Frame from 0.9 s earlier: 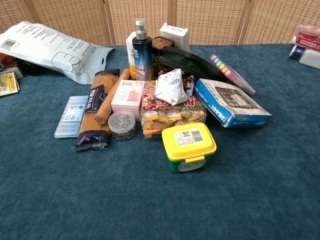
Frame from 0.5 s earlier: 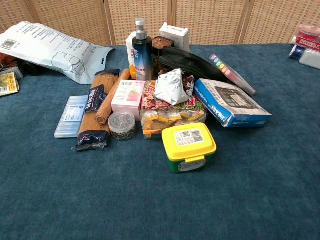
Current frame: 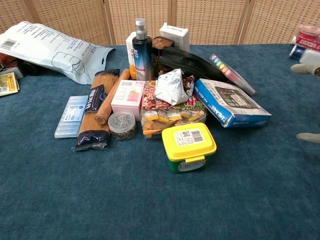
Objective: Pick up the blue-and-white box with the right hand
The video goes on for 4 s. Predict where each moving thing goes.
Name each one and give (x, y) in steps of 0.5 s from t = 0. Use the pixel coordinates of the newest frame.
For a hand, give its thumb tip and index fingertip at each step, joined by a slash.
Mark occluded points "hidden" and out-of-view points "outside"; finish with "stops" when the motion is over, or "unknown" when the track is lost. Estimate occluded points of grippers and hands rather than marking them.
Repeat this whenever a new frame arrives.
blue-and-white calculator box: (231, 103) (231, 103) (231, 103) (231, 102) (231, 100) (235, 93) (266, 83) (286, 44) hidden
pack of pastel highlighters: (233, 75) (233, 75) (233, 75) (233, 75) (232, 75) (234, 75) (243, 85) (243, 95) (243, 95)
right robot hand: (297, 136)/(291, 68) (257, 143)/(253, 79) (241, 138)/(241, 79) (233, 134)/(235, 78) (228, 127)/(234, 78) (234, 110)/(243, 87) (257, 77)/(274, 50) (269, 34)/(290, 10) outside

